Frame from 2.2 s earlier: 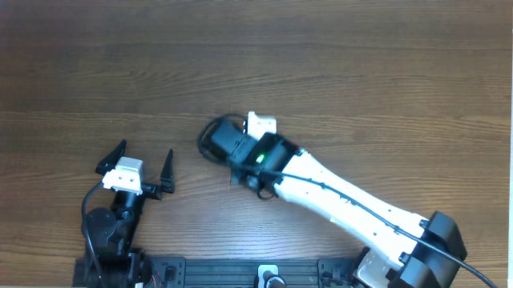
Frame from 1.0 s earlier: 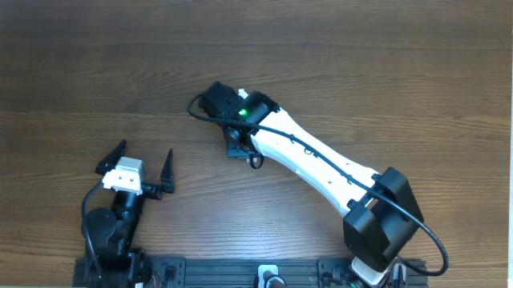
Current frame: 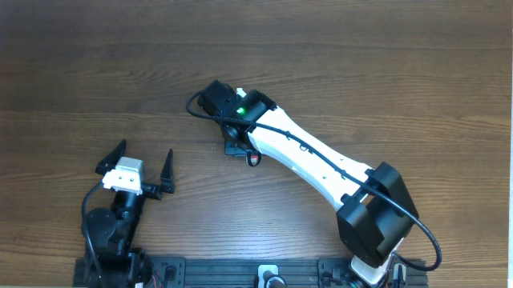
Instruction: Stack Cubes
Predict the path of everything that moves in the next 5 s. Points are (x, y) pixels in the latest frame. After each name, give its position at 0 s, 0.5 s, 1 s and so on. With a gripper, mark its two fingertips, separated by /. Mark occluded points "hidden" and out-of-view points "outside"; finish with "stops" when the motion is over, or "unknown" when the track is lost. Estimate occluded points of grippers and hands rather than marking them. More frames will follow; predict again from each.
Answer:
robot's right gripper: (250, 145)/(254, 145) (249, 145)/(254, 145) (249, 146)/(254, 145) (245, 146)/(258, 145) (244, 144)/(265, 143) (245, 132)/(280, 129) (277, 127)/(310, 126) (284, 150)/(313, 150) (289, 155)/(314, 156) (293, 155)/(306, 155) (293, 154)/(301, 155)

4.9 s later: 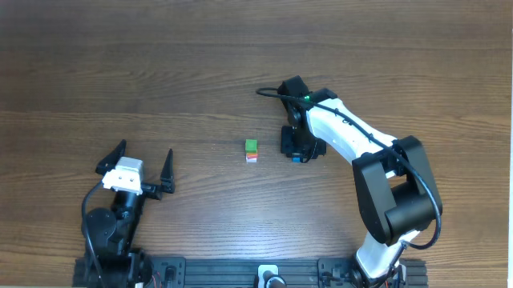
blue cube: (297, 156) (298, 153) hidden hidden (253, 140) stops
robot's right gripper: (293, 155)/(302, 155) (295, 153)/(301, 154) (279, 129)/(284, 129) (258, 134)/(264, 134) (253, 140)/(258, 139) (249, 141)/(255, 141) (249, 141)/(254, 140) (248, 140)/(254, 140) (249, 141)/(254, 141) (246, 141)/(256, 141) (240, 142)/(262, 141)

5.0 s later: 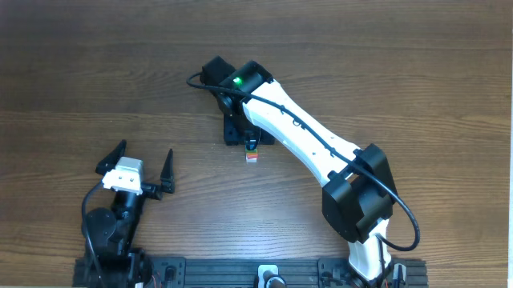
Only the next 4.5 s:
robot's right gripper: (240, 142)/(262, 141) (230, 131)/(269, 130) (307, 84)/(347, 89) (384, 94)/(434, 105) (379, 160)/(432, 164) (359, 154)/(409, 150) (348, 147)/(394, 142) (342, 152)/(384, 147) stops

